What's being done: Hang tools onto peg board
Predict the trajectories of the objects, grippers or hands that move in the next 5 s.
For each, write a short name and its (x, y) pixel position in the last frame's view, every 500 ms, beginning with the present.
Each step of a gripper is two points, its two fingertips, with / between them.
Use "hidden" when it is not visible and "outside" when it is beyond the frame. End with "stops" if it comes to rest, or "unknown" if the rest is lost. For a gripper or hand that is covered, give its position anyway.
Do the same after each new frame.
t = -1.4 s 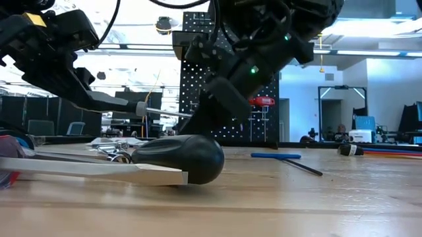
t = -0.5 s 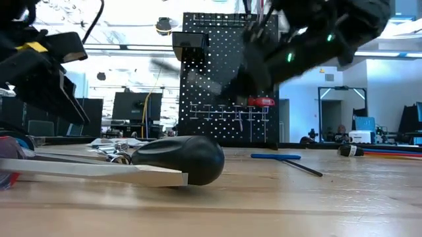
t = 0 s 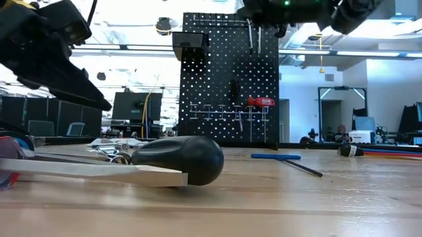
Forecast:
robot's left gripper: (111, 106)/(101, 97) (118, 130)/(105, 131) (120, 128)/(106, 129) (120, 128)/(106, 129) (120, 128)/(106, 129) (120, 128)/(106, 128) (119, 129)/(105, 129) (127, 123)/(101, 124) (100, 69)/(62, 63) outside outside
robot's right gripper: (236, 13)/(237, 14) (230, 19)/(231, 20) (230, 24)/(231, 25) (231, 20)/(233, 21) (231, 33)/(232, 34) (220, 57)/(226, 59) (221, 35)/(228, 38) (265, 84)/(264, 90) (258, 95)/(251, 99) (263, 115)/(255, 116) (255, 118)/(250, 118)

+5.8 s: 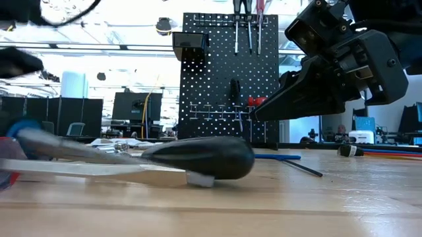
blue and black flathead screwdriver: (59, 146) (76, 45) (74, 53) (75, 60) (95, 65) (145, 67) hidden hidden hidden hidden hidden
tool with rounded black handle: (183, 157) (190, 157) stops
robot's left gripper: outside outside outside outside outside outside (127, 34)/(114, 24) outside outside outside outside
robot's right gripper: (256, 118)/(251, 118) (236, 72)/(230, 80) (203, 93)/(198, 97) (186, 115)/(185, 113) (193, 123)/(193, 123) (245, 74)/(245, 75) outside outside outside outside outside

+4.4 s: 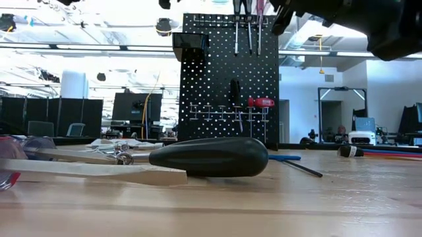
blue and black flathead screwdriver: hidden hidden hidden hidden hidden (220, 0) (216, 1) (215, 2) (211, 6) (209, 4) (206, 2)
robot's left gripper: outside outside outside outside outside outside (216, 8)/(216, 8) (216, 17)/(216, 17) (212, 27)/(212, 27) (212, 21)/(212, 21) (207, 9)/(207, 9)
robot's right gripper: outside outside outside outside (227, 11)/(227, 18) (227, 27)/(227, 33) (226, 29)/(226, 35) (226, 32)/(226, 37) stops

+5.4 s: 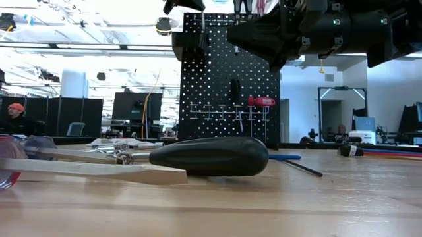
blue and black flathead screwdriver: (202, 1) (201, 2) (202, 5) (203, 9) stops
robot's left gripper: (204, 10)/(204, 10) (202, 23)/(202, 23) (201, 29)/(201, 29) (200, 29)/(202, 27) (194, 23)/(199, 18) outside (140, 55)/(140, 55) (106, 113)/(110, 113) (101, 136)/(102, 139) (101, 151)/(101, 153) (92, 145)/(91, 145)

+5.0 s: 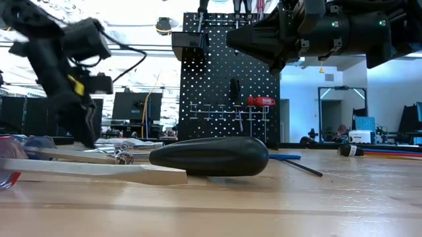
small silver metal tool: (94, 145) (174, 32) hidden hidden hidden hidden hidden hidden hidden hidden hidden
robot's left gripper: (92, 145)/(91, 145) (174, 36)/(174, 36) (196, 18)/(197, 18) (185, 37)/(186, 38) (188, 35)/(189, 39) (166, 8)/(168, 9) (123, 81)/(126, 83) (133, 130)/(134, 131) (134, 129)/(139, 129) (115, 138)/(119, 148) (118, 142)/(121, 146)
robot's right gripper: (226, 39)/(226, 44) (226, 40)/(226, 45) (226, 43)/(226, 48) (226, 43)/(226, 48) (226, 43)/(226, 48) (226, 44)/(226, 49) (226, 45)/(226, 49) (226, 45)/(226, 49) (225, 47)/(225, 52) (225, 53)/(225, 57) (224, 51)/(225, 55)

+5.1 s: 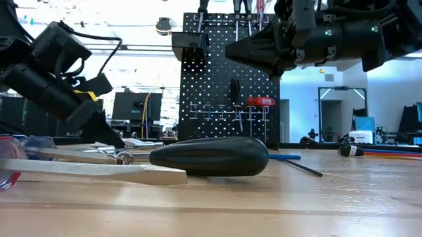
robot's left gripper: (120, 142)/(123, 145) (124, 143)/(126, 143) (124, 144)/(126, 144) (124, 144)/(125, 143) (125, 141)/(128, 141) (130, 137)/(136, 136) (132, 126)/(136, 133) (58, 115)/(59, 121) (27, 109)/(30, 117) (22, 119)/(28, 130) (18, 138)/(19, 147)

